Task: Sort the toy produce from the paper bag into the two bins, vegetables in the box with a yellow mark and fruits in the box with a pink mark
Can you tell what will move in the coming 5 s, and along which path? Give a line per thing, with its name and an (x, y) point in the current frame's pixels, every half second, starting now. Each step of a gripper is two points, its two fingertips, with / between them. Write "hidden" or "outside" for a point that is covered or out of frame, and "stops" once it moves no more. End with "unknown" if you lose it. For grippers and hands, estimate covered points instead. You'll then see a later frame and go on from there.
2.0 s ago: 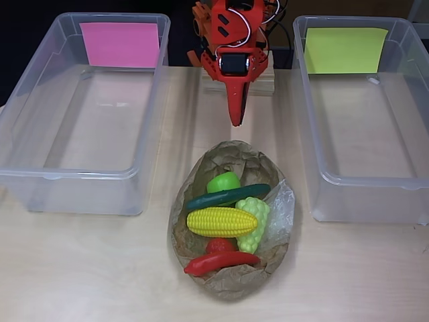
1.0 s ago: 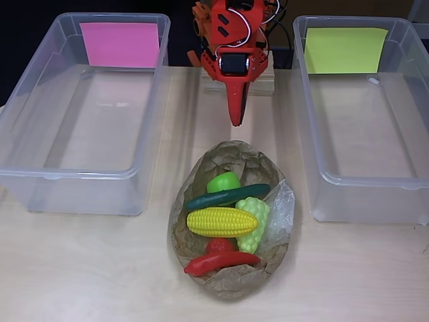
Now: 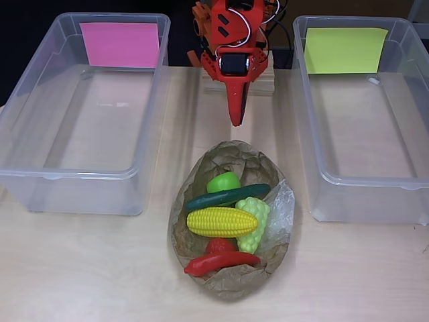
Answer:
yellow toy corn: (222, 222) (222, 222) (222, 222) (222, 222) (226, 224) (226, 225) (228, 226) (233, 222) (263, 182) (340, 96) (333, 105)
light green toy grapes: (251, 223) (251, 223) (251, 223) (251, 223) (259, 223) (262, 222) (265, 218) (264, 217) (252, 224) stops
dark green toy cucumber: (229, 197) (229, 197) (229, 197) (229, 197) (231, 197) (230, 197) (231, 197) (231, 200) (232, 213) stops
gripper: (237, 125)/(237, 125) (225, 121)/(225, 121) (231, 112)/(231, 112) (219, 186)/(194, 202) (250, 213)/(220, 233) (241, 212)/(215, 229) (239, 218)/(218, 233) (239, 220)/(227, 230) (261, 182)/(253, 192) (359, 84)/(348, 92) (371, 69)/(344, 73)

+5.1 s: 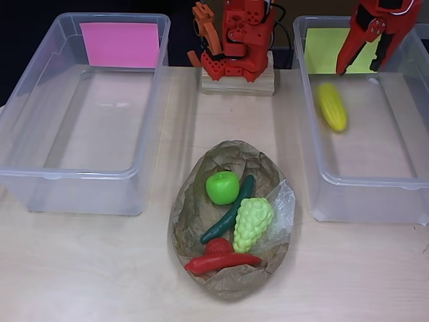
yellow toy corn: (332, 107) (338, 104) (330, 99) (331, 98) (331, 98) (331, 98) (331, 98) (331, 98) (331, 98) (330, 92) (330, 91)
red toy chili pepper: (222, 262) (222, 262) (222, 262) (222, 262) (222, 261) (223, 257) (238, 234) (308, 134) (373, 87) (350, 136) (353, 140)
gripper: (374, 72)/(346, 77) (389, 100)/(373, 115) (298, 153)/(299, 156) (224, 209)/(226, 237) (209, 237)/(212, 269) (207, 245)/(209, 268) (212, 242)/(212, 250) (287, 131)/(285, 135) (362, 82)/(355, 86) (378, 92)/(353, 102) (377, 110)/(369, 126)

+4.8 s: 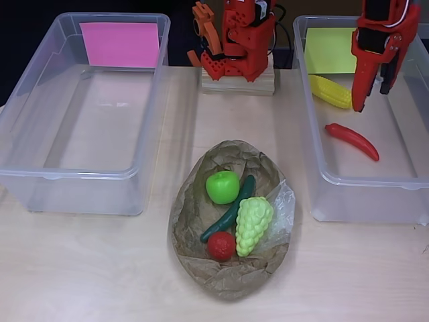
light green toy grapes: (253, 224) (253, 224) (253, 224) (253, 224) (253, 224) (249, 222) (224, 199) (153, 130) (99, 77) (107, 76) (109, 72)
red toy strawberry: (221, 246) (221, 246) (221, 246) (221, 246) (221, 245) (220, 244) (213, 243) stops
gripper: (383, 96)/(362, 111) (298, 146)/(295, 153) (245, 208)/(239, 209) (257, 207)/(221, 193) (281, 223)/(231, 205) (272, 230)/(238, 220) (259, 200)/(225, 203) (148, 112)/(116, 105) (113, 84)/(96, 65) (114, 91)/(83, 69) (180, 130)/(129, 137)

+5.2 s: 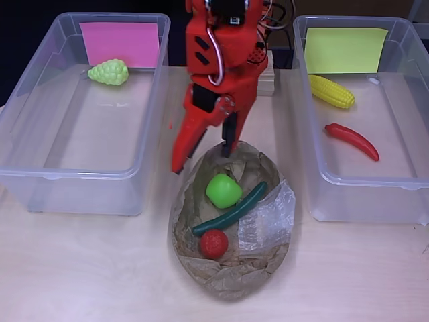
green toy apple: (224, 191) (226, 191) (228, 191) (231, 178) (139, 85) (141, 93) (143, 101) (143, 104) (141, 99) (141, 93) (138, 95)
red toy strawberry: (214, 243) (214, 243) (215, 243) (220, 250) stops
gripper: (221, 155)/(176, 177) (236, 172)/(199, 193) (241, 183)/(214, 199) (239, 171)/(217, 183) (156, 90)/(130, 85) (144, 89)/(119, 75) (133, 93)/(93, 77) (196, 151)/(150, 160) (231, 214)/(183, 230) (259, 239)/(209, 246) (250, 246)/(210, 255)

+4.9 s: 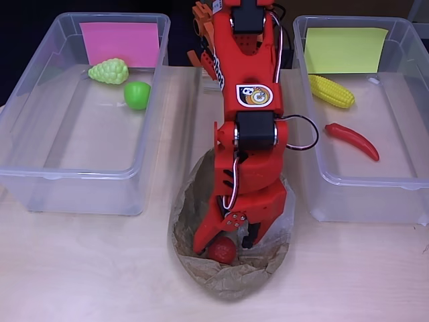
red toy strawberry: (221, 250) (229, 248) (224, 196) (183, 127) (127, 92) (116, 94) (123, 106) stops
dark green toy cucumber: (235, 215) (235, 215) (235, 215) (235, 215) (235, 215) (235, 215) (235, 215) (235, 215) (235, 215) (232, 214) (227, 208)
gripper: (251, 245)/(210, 253) (245, 245)/(223, 251) (248, 208)/(226, 215) (188, 122)/(163, 121) (124, 86)/(104, 78) (131, 97)/(107, 82) (118, 98)/(78, 89) (209, 150)/(169, 150) (268, 210)/(238, 198) (251, 218)/(227, 206) (243, 211)/(236, 209)

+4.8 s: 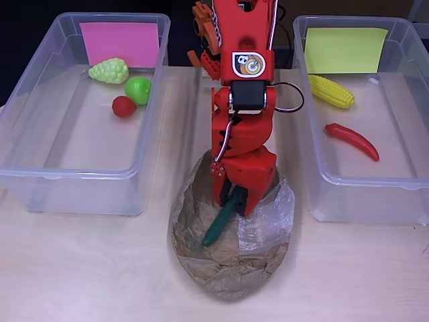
red toy chili pepper: (353, 140) (353, 140) (353, 140) (353, 140) (360, 137) (366, 134) stops
dark green toy cucumber: (226, 212) (229, 203) (290, 143) (351, 82) (339, 95) (317, 122) (326, 130) stops
gripper: (246, 216)/(233, 211) (237, 192)/(234, 191) (294, 128)/(290, 128) (361, 81)/(357, 81) (354, 85)/(350, 85) (349, 91)/(319, 90) (368, 108)/(368, 108) (334, 144)/(334, 144) (227, 149)/(227, 149) (226, 139)/(225, 139) (227, 131)/(227, 131)

